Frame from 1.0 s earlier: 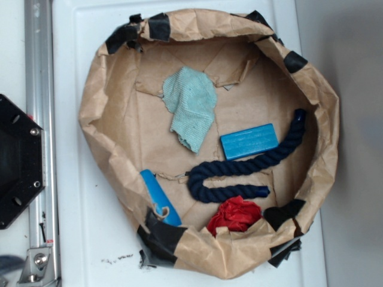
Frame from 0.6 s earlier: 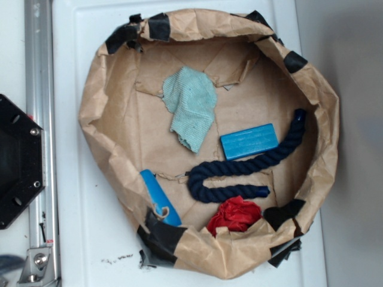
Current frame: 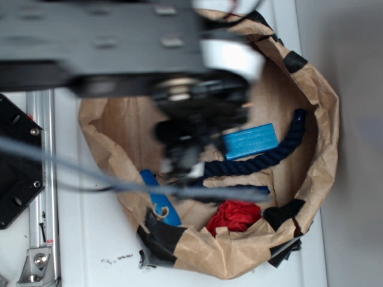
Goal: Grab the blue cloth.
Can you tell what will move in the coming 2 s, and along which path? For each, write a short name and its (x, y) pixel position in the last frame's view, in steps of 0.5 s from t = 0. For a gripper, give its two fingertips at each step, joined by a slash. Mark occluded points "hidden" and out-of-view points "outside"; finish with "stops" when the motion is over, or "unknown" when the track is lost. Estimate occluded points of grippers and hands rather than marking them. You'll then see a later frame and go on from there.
light blue cloth: hidden (190, 106) hidden (191, 104) (187, 86)
robot's right gripper: (186, 88)/(179, 158) (214, 84)/(207, 151) (203, 95)/(188, 150) (219, 99)/(206, 138) (216, 81)/(212, 106)

